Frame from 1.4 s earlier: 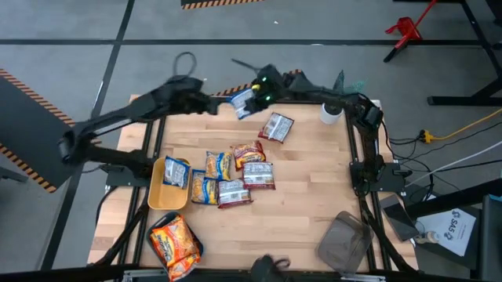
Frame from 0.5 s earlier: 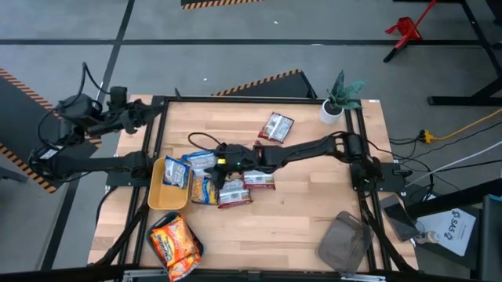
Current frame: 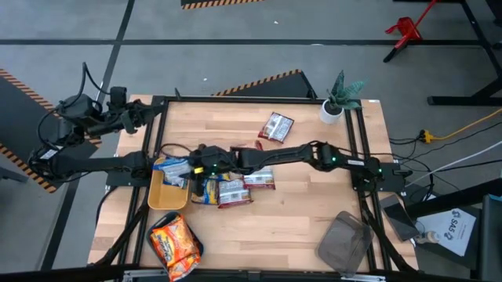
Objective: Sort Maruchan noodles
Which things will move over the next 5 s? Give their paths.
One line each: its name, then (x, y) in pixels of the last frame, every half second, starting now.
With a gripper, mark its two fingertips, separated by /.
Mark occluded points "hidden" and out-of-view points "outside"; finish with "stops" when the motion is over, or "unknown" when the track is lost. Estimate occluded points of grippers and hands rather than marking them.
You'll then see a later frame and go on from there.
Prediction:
blue noodle packet: (174, 169) (176, 172) (178, 174) (179, 177) (178, 179) (174, 188) stops
robot's left gripper: (167, 107)/(167, 107) (168, 108)/(168, 108) (168, 108)/(168, 108) (169, 109)/(169, 109) (169, 109)/(169, 109) (170, 113)/(170, 113) (189, 122)/(189, 122) (205, 123)/(208, 126) (206, 92)/(209, 94) (221, 124)/(224, 125) (220, 150)/(222, 152)
robot's right gripper: (180, 174)/(181, 170) (183, 178)/(185, 170) (182, 173)/(185, 163) (184, 171)/(185, 166) (181, 169)/(181, 166) (183, 171)/(184, 163) (231, 143)/(233, 135) (242, 133)/(245, 124) (248, 130)/(251, 126) (257, 159)/(256, 149) (248, 169)/(247, 157)

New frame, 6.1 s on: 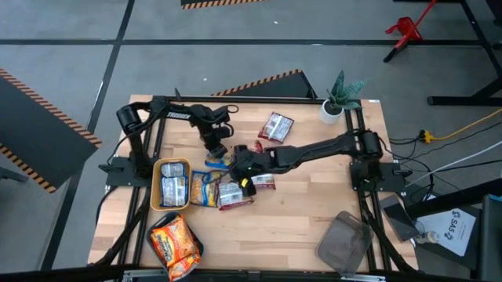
blue and yellow noodle packet: (219, 165) (219, 166) (220, 166) (220, 165) (214, 163) (206, 161) (186, 179) (178, 189) (169, 190) stops
robot's left gripper: (220, 158)/(220, 158) (221, 157)/(221, 157) (221, 157)/(221, 157) (222, 157)/(222, 157) (221, 157)/(221, 157) (210, 146)/(210, 146) (187, 138)/(187, 138) (173, 130)/(174, 131) (171, 128)/(173, 129) stops
robot's right gripper: (230, 180)/(228, 167) (225, 178)/(225, 165) (221, 175)/(222, 162) (222, 168)/(224, 157) (223, 165)/(223, 161) (211, 162)/(211, 158) (192, 179)/(192, 174) (186, 188)/(186, 184) (177, 187)/(177, 183) (179, 191)/(179, 187) (180, 191)/(180, 181)

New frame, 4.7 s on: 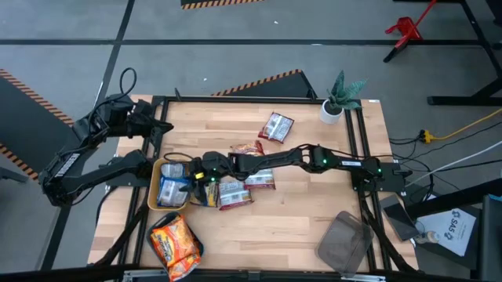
robot's left gripper: (172, 125)/(174, 127) (173, 124)/(174, 126) (174, 135)/(175, 136) (174, 146)/(176, 147) (174, 149)/(175, 150) (184, 157)/(184, 157) (177, 166)/(177, 166) (178, 178)/(178, 178) (184, 160)/(184, 160) (182, 149)/(184, 151) (180, 147)/(182, 150)
robot's right gripper: (179, 190)/(180, 184) (181, 192)/(181, 182) (187, 193)/(185, 180) (195, 179)/(193, 166) (211, 146)/(210, 134) (227, 135)/(226, 124) (233, 124)/(233, 114) (233, 125)/(232, 115) (223, 139)/(220, 129) (203, 165)/(202, 153) (204, 184)/(203, 170)

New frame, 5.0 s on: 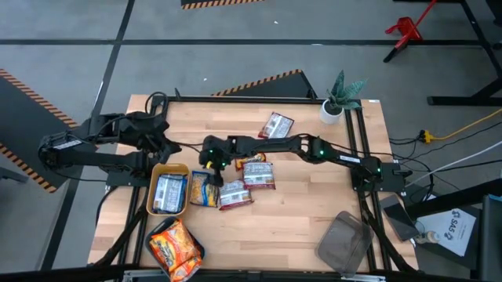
blue and yellow noodle packet: (205, 189) (206, 183) (207, 177) (208, 172) (185, 158) (171, 156) (172, 162) (171, 167) stops
robot's left gripper: (180, 147)/(182, 150) (180, 146)/(182, 148) (180, 146)/(182, 148) (180, 146)/(182, 149) (163, 107)/(166, 110) (157, 106)/(161, 108) (163, 114)/(167, 116) (172, 133)/(176, 135) (177, 139)/(180, 142) (205, 129)/(208, 132) (243, 122)/(244, 125)
robot's right gripper: (204, 184)/(203, 170) (204, 193)/(204, 180) (206, 191)/(206, 187) (209, 170)/(209, 169) (191, 152)/(191, 151) (180, 152)/(180, 152) (180, 158)/(181, 157) (180, 169)/(180, 162) (192, 161)/(192, 153) (261, 126)/(263, 119) (280, 137)/(288, 133)

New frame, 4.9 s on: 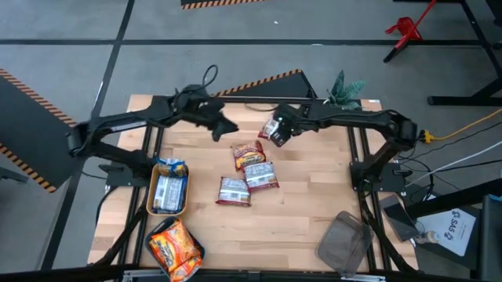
dark red noodle packet: (276, 128) (276, 128) (275, 128) (271, 128) (271, 127) (270, 126) (286, 157) (324, 213) (360, 244) (351, 241) (342, 241)
robot's left gripper: (236, 127)/(237, 130) (258, 116)/(259, 117) (268, 121)/(270, 121) (264, 125)/(265, 125) (263, 126)/(263, 126) (259, 111)/(259, 111) (250, 97)/(250, 97) (246, 109)/(246, 109) stops
robot's right gripper: (280, 133)/(286, 128) (283, 129)/(297, 129) (279, 126)/(292, 128) (272, 124)/(284, 127) (274, 127)/(279, 127) (275, 123)/(275, 123) (289, 152)/(289, 152) (329, 212)/(329, 212) (361, 234)/(361, 234) (359, 236)/(359, 236) (346, 232)/(353, 231)

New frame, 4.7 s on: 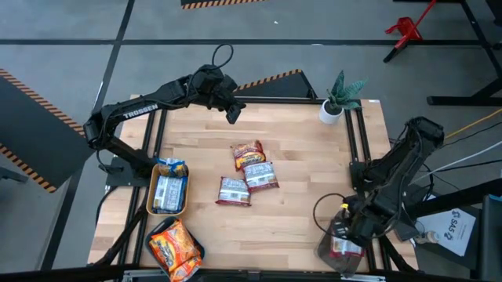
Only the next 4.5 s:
dark red noodle packet: (260, 176) (260, 176) (260, 176) (260, 176) (260, 176) (258, 175) (256, 174) (255, 173) (253, 173) (250, 171)
robot's left gripper: (246, 106)/(246, 106) (246, 108)/(246, 109) (239, 131)/(240, 133) (240, 165)/(240, 169) (250, 174)/(250, 174) (242, 175)/(242, 175) (240, 171)/(240, 172) (240, 172)/(240, 172) (241, 171)/(241, 171) (240, 166)/(240, 166)
robot's right gripper: (353, 233)/(354, 233) (338, 230)/(349, 228) (286, 178)/(294, 176) (274, 166)/(286, 162) (276, 166)/(287, 162) (273, 167)/(284, 164) (265, 174)/(276, 172) (258, 177)/(268, 176) (254, 176)/(262, 175) (253, 175)/(257, 175)

